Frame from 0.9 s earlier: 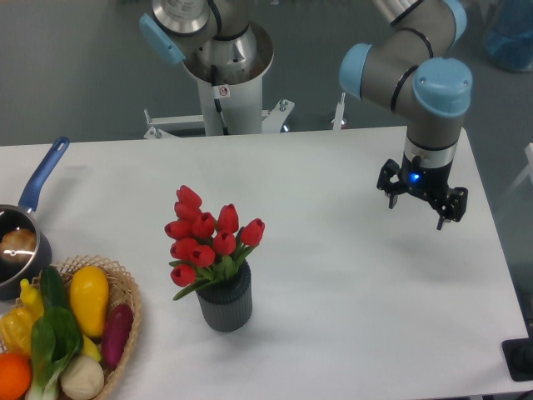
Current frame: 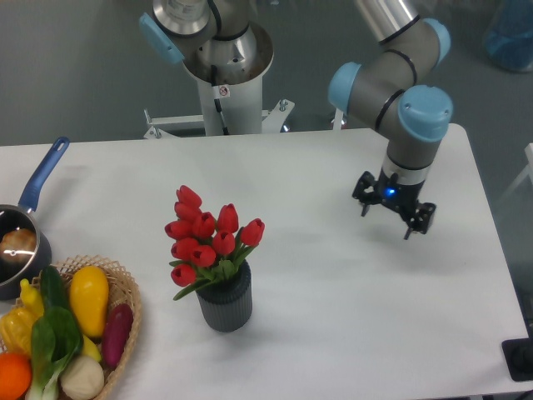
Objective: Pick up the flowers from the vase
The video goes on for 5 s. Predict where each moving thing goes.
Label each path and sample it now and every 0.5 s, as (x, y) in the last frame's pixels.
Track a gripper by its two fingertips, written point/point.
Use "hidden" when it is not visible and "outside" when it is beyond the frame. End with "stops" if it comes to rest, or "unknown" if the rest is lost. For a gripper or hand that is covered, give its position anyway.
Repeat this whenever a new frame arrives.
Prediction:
red tulip bouquet: (213, 246) (199, 238) (185, 230) (175, 226) (171, 227) (167, 229) (165, 229) (160, 207) (169, 170) (191, 132) (270, 133)
dark gray ribbed vase: (225, 294) (213, 285) (202, 277) (195, 271) (195, 269) (194, 267) stops
gripper: (410, 234)/(370, 213) (374, 240)/(336, 216) (347, 249)/(309, 222) (311, 255)/(273, 225) (231, 258)/(200, 220) (203, 257)/(176, 217) (186, 243)/(182, 238) (175, 222)/(175, 222) (172, 182)/(172, 182) (200, 145)/(198, 145) (280, 144)/(280, 144)

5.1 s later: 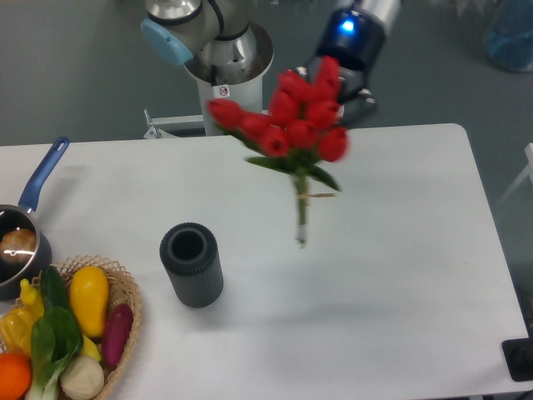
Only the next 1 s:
red tulip bouquet: (291, 136) (387, 174) (386, 216)
gripper: (302, 151)/(302, 151) (393, 175)/(393, 175) (395, 204)/(395, 204)

